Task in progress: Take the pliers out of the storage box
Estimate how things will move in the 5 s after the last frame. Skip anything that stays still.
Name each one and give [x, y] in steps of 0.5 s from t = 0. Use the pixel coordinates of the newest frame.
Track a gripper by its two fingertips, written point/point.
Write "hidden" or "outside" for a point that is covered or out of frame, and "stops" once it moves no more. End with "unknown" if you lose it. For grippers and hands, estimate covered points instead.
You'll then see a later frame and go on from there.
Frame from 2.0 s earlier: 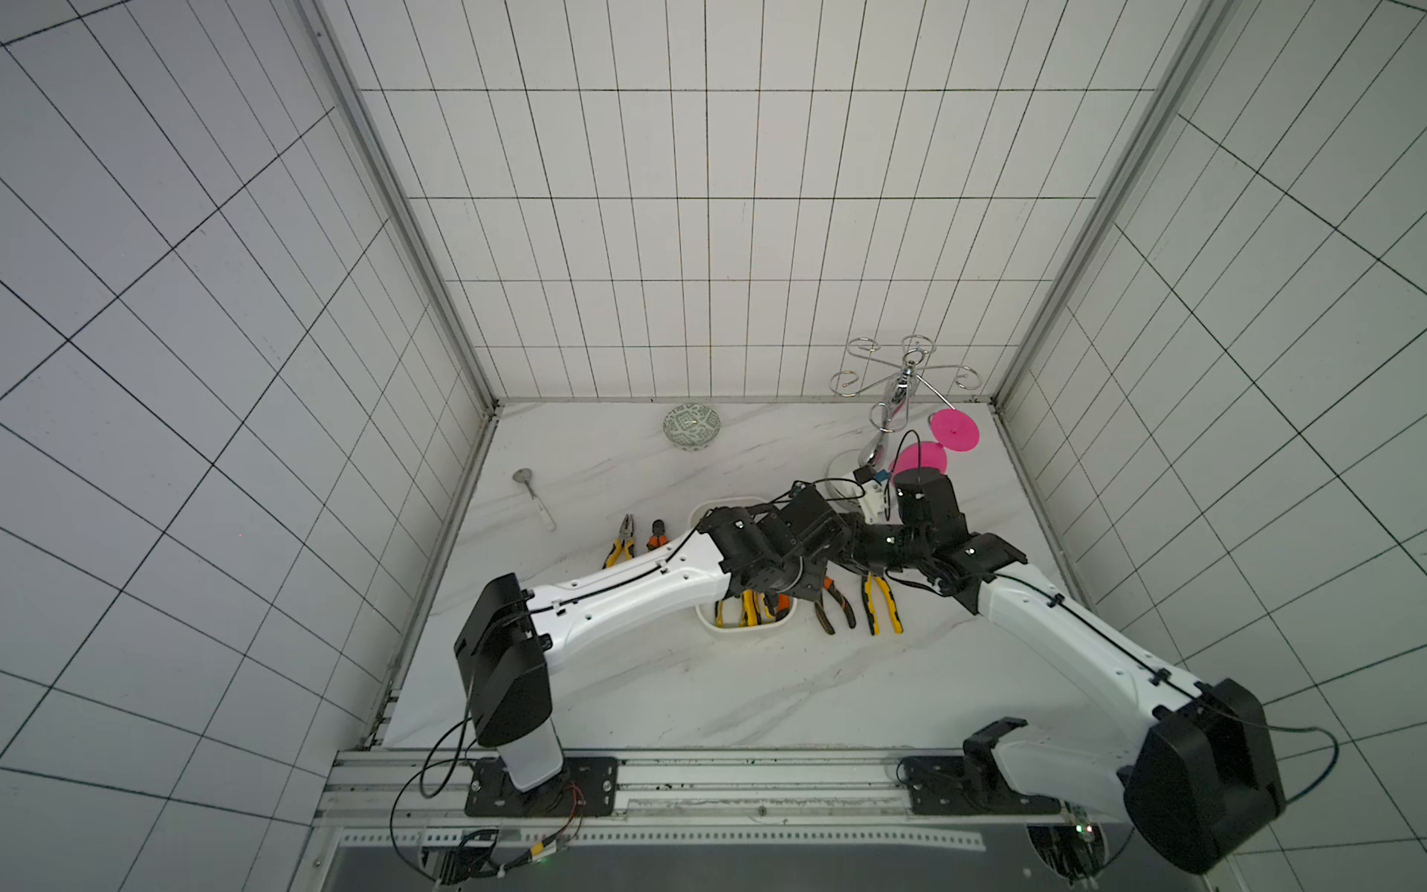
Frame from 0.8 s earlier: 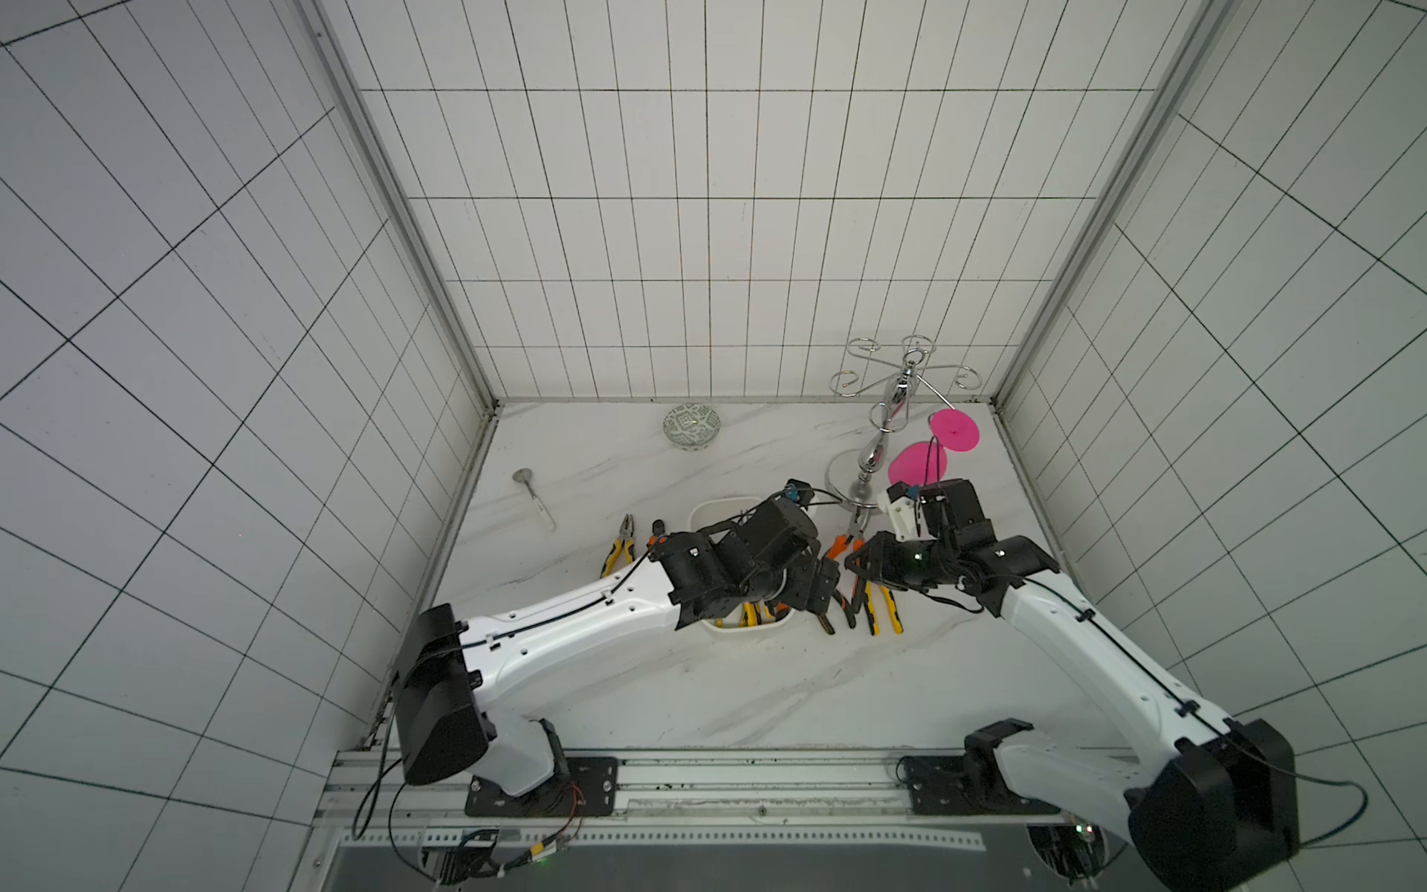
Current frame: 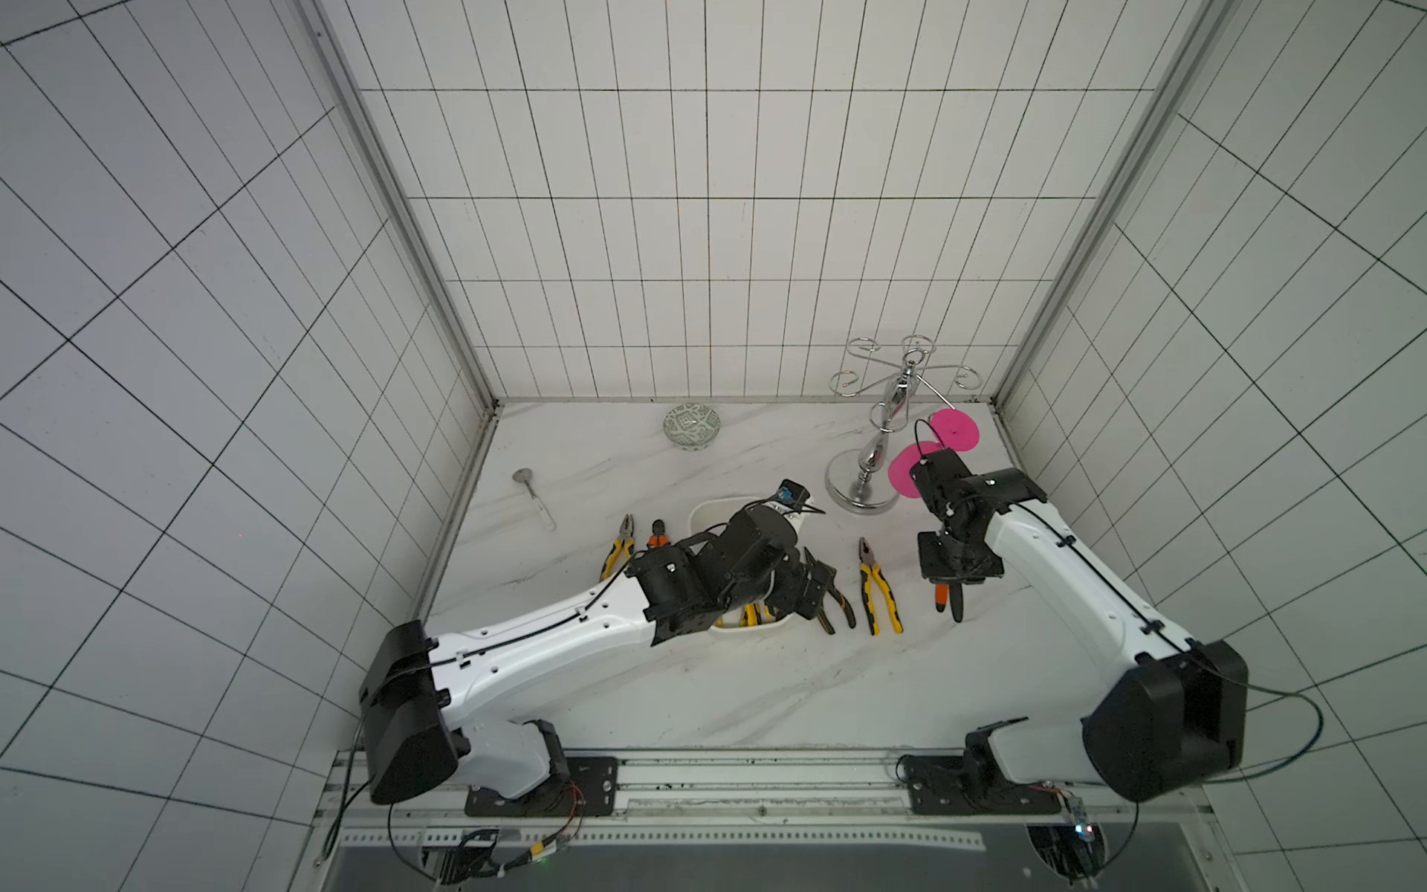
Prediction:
orange and black pliers: [948, 573] [934, 571] [924, 574] stops
small orange needle-nose pliers: hidden [745, 580] [745, 580] [745, 580] [745, 580] [745, 580] [745, 580] [745, 580] [745, 580] [753, 548] [694, 526]
robot's left gripper: [775, 544]/[832, 574] [753, 541]/[811, 569] [739, 535]/[797, 559] [738, 533]/[795, 557] [729, 531]/[786, 550] [689, 542]/[744, 541] [719, 560]/[748, 561] [728, 577]/[741, 578] [733, 579]/[734, 579] [730, 563]/[730, 563] [702, 539]/[702, 539]
robot's right gripper: [948, 577]/[960, 577] [934, 574]/[944, 572] [922, 576]/[932, 574] [911, 580]/[932, 575] [902, 574]/[937, 573] [870, 555]/[907, 562] [840, 546]/[875, 550] [840, 542]/[875, 545] [839, 543]/[874, 546] [839, 543]/[873, 546] [829, 542]/[862, 545]

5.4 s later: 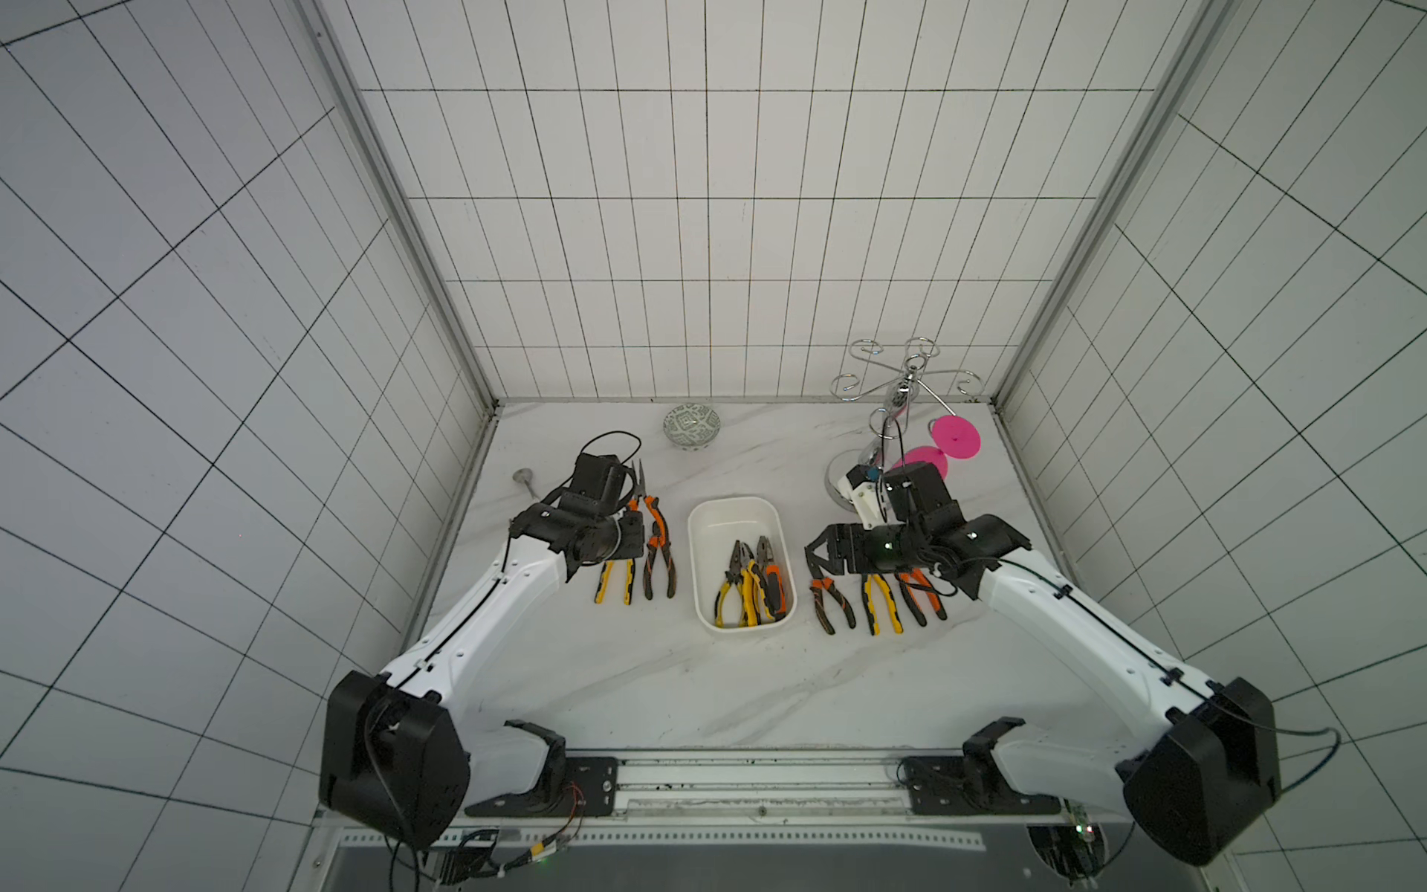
small orange needle-nose pliers: [642, 508] [589, 527] [576, 545] stops
robot's left gripper: [629, 537]/[629, 537] [563, 548]/[563, 548] [560, 571]/[560, 571] [522, 547]/[578, 549] [606, 540]/[664, 551] [618, 584]/[678, 593] [613, 582]/[674, 589] [617, 582]/[677, 589] stops
robot's right gripper: [806, 553]/[839, 552] [788, 551]/[820, 546] [785, 552]/[818, 545] [786, 548]/[819, 542] [775, 564]/[805, 560] [752, 573]/[776, 566] [758, 574]/[779, 566] [766, 575]/[786, 569] [769, 581]/[788, 576] stops

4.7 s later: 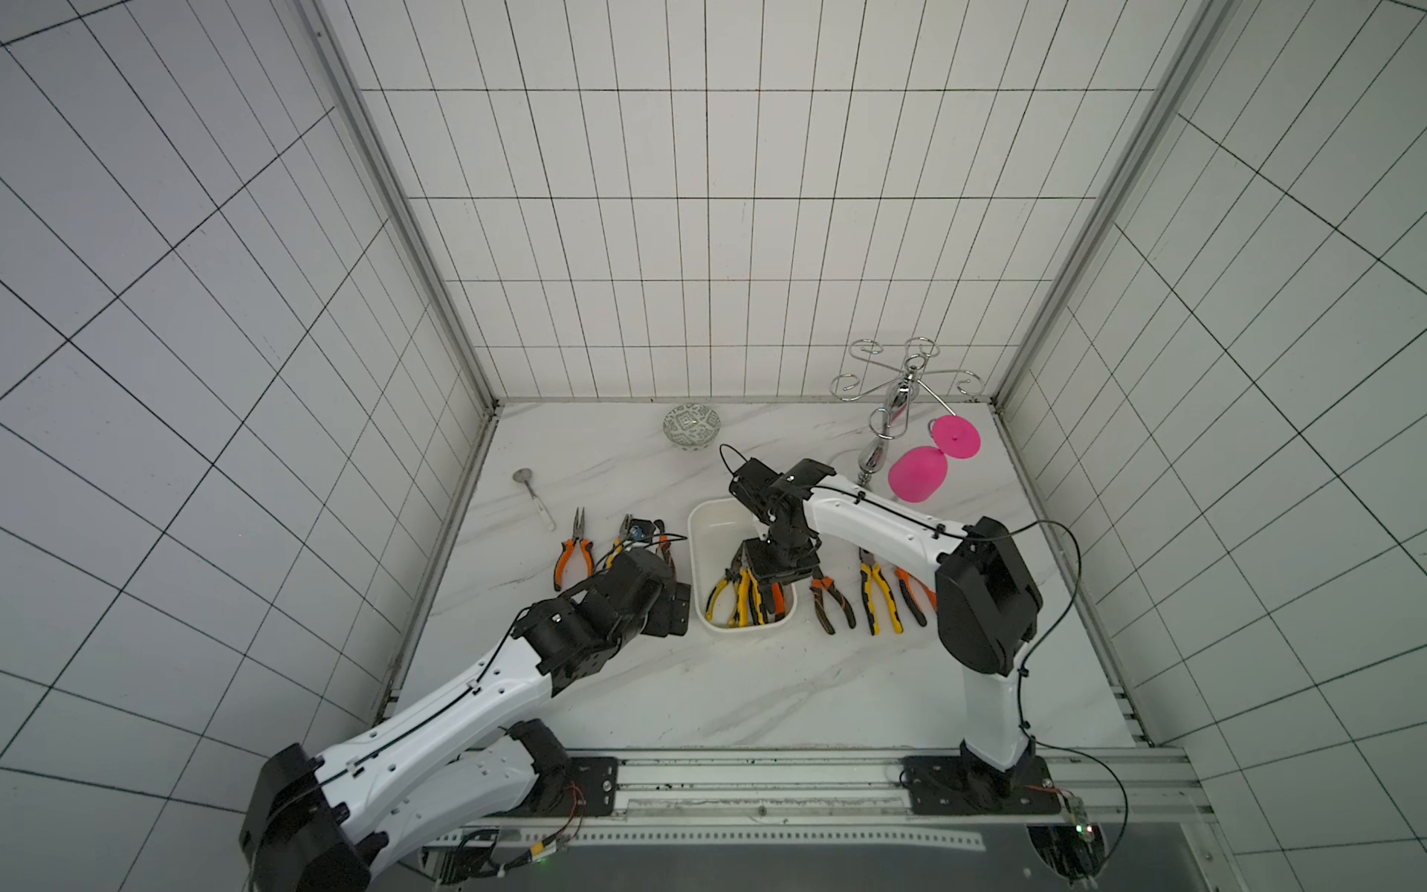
large orange long-nose pliers: [769, 578] [773, 578] [776, 575] [776, 567] [776, 519] [749, 513] [746, 512] [743, 511] [721, 546] [688, 598] [670, 646]
robot's left gripper: [627, 585]/[686, 593] [628, 585]/[687, 593] [631, 584]/[689, 592] [629, 581]/[688, 586] [655, 549]/[710, 544] [719, 507]/[745, 500] [721, 487]/[731, 480] [729, 486]/[735, 482] [734, 484]/[734, 484] [668, 549]/[668, 549] [672, 617]/[672, 617]
robot's right gripper: [761, 587]/[783, 582] [778, 586]/[794, 582] [777, 598]/[792, 594] [776, 563]/[786, 561] [770, 544]/[778, 543] [739, 540]/[742, 540] [733, 540]/[736, 541] [733, 541]/[735, 542] [733, 544]/[737, 544] [752, 567]/[776, 551] [753, 583]/[781, 563]

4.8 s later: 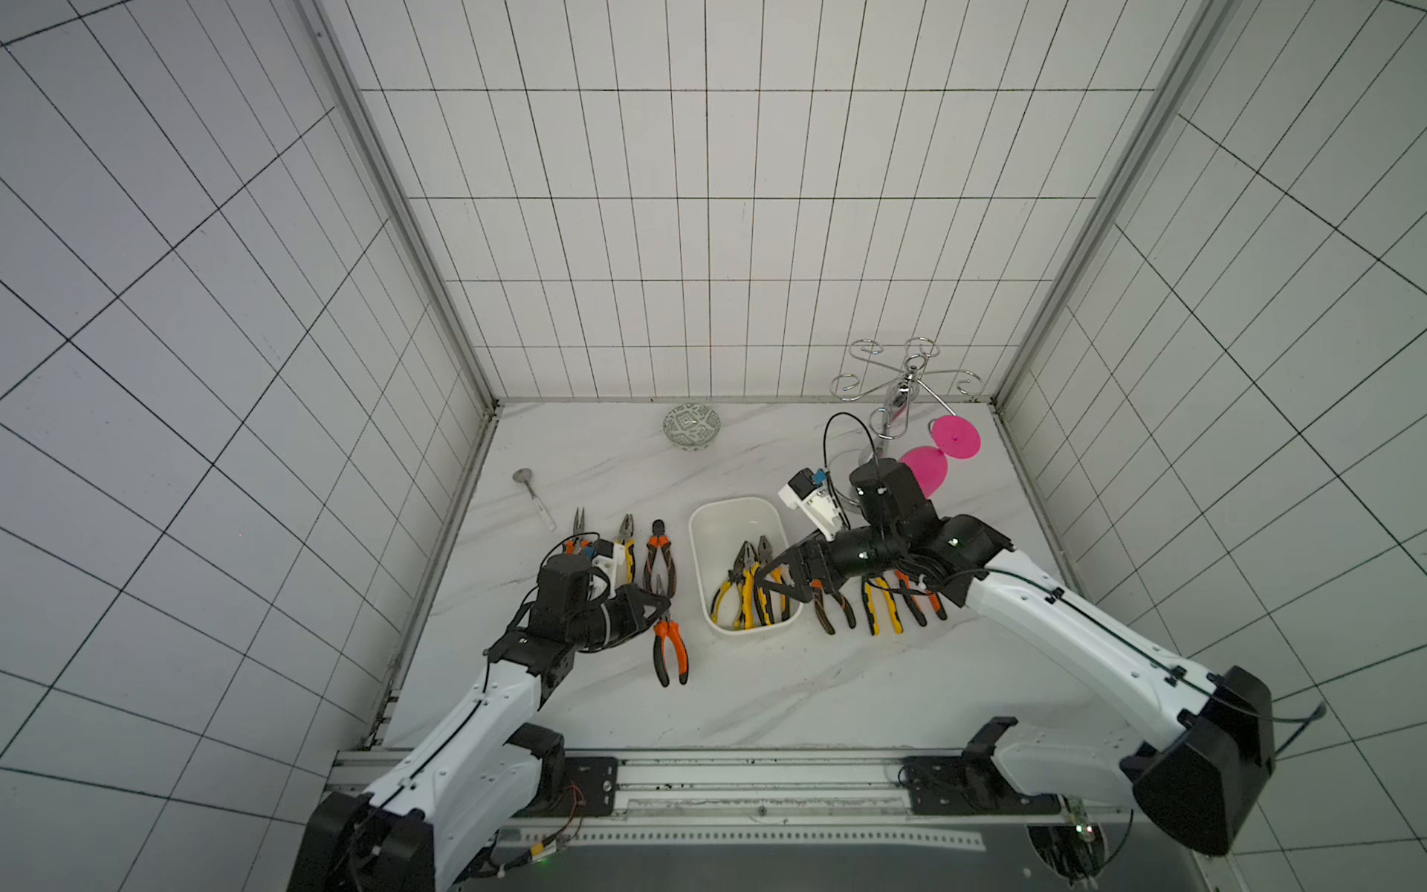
yellow combination pliers: [756, 586] [756, 586] [756, 586] [756, 586] [756, 586] [754, 577] [746, 541] [732, 540] [729, 540] [731, 541] [712, 548]
robot's left gripper: [667, 603]/[667, 603] [681, 628]/[681, 628] [666, 627]/[689, 617] [652, 588]/[696, 583] [649, 558]/[698, 563] [646, 559]/[696, 563] [665, 549]/[709, 542] [700, 527]/[718, 518] [712, 521]/[729, 512] [715, 507]/[719, 505] [712, 512]/[712, 511]
robot's right gripper: [755, 580]/[782, 561] [755, 582]/[782, 563] [759, 578]/[790, 561] [765, 597]/[791, 593] [755, 603]/[774, 602] [763, 611]/[772, 611] [755, 570]/[763, 569] [740, 577]/[745, 576] [734, 579]/[738, 578] [737, 582]/[741, 581] [740, 585]/[755, 575]

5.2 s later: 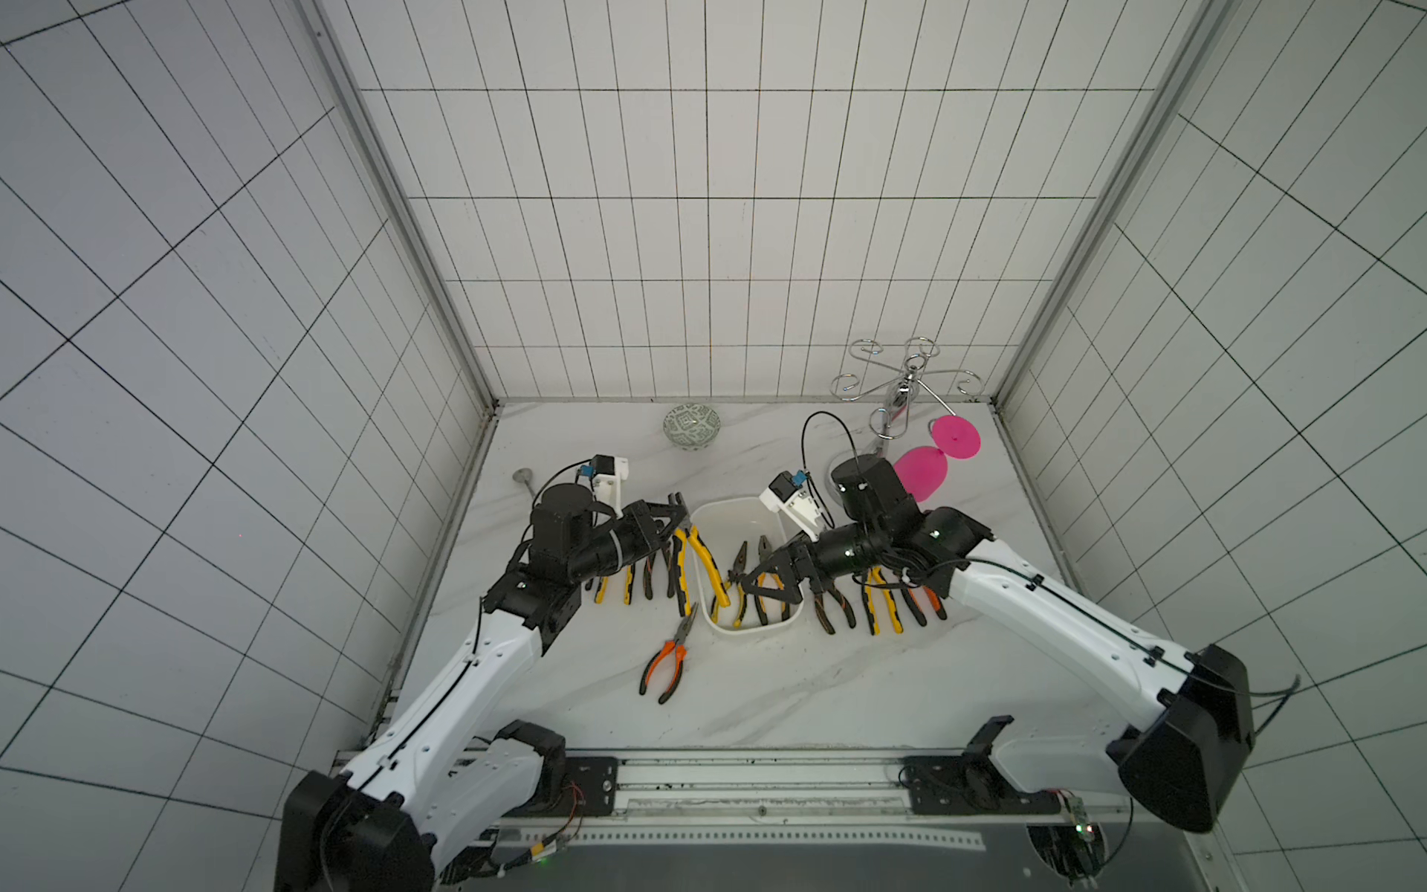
yellow combination pliers: [696, 553] [644, 585] [613, 611] [615, 631] [618, 644] [608, 651] stops
robot's left gripper: [681, 512]/[681, 512] [639, 572]/[639, 572] [608, 575]/[608, 575] [614, 592]/[614, 592] [613, 608]/[618, 606] [593, 597]/[627, 582] [629, 566]/[679, 574] [624, 559]/[674, 589] [631, 563]/[678, 601] stops
robot's right gripper: [743, 585]/[765, 567] [745, 598]/[774, 573] [748, 603]/[778, 575] [747, 606]/[777, 579] [748, 607]/[779, 580] [754, 597]/[789, 571] [769, 578]/[807, 567] [762, 564]/[792, 559] [758, 554]/[781, 551] [762, 548]/[775, 546] [755, 537]/[767, 535]

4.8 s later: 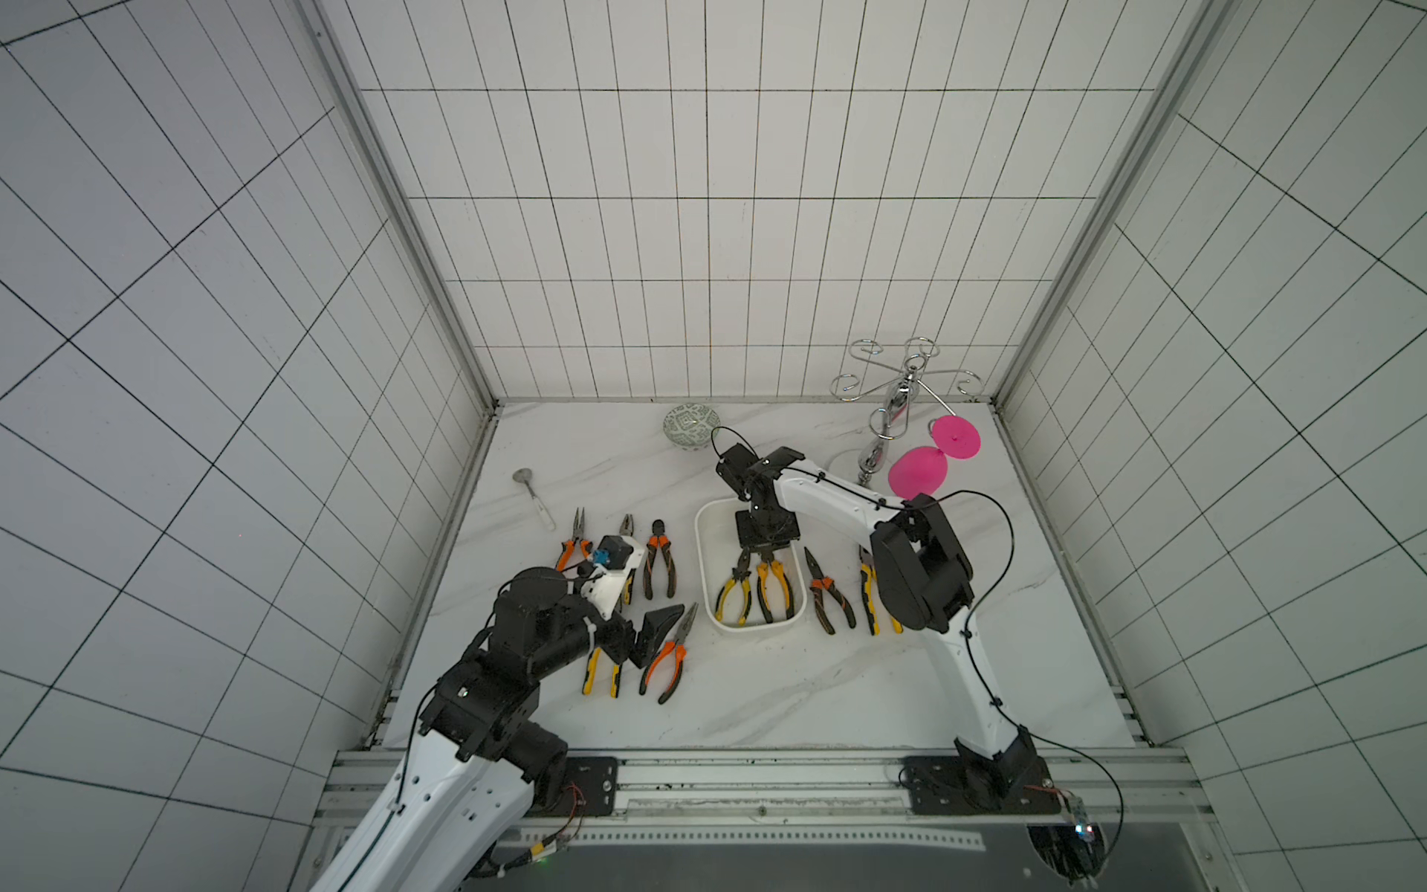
amber and black pliers: [774, 580] [767, 560] [767, 564] [768, 567] [770, 569] [771, 571] [786, 558] [822, 568] [873, 653] [858, 671] [857, 672]
robot's left gripper: [637, 569]/[682, 608] [644, 566]/[688, 605] [646, 563]/[689, 603] [646, 564]/[690, 603] [647, 563]/[691, 601] [647, 562]/[691, 600] [647, 562]/[690, 600] [655, 564]/[696, 607] [688, 568]/[719, 623] stops
robot's right gripper: [761, 547]/[774, 545] [755, 519]/[768, 517] [749, 530]/[761, 527] [742, 534]/[761, 529] [751, 542]/[772, 538] [758, 545]/[770, 543] [756, 524]/[767, 522] [804, 525]/[818, 523] [858, 615]/[871, 614] [842, 638]/[855, 637] [838, 643]/[851, 641]

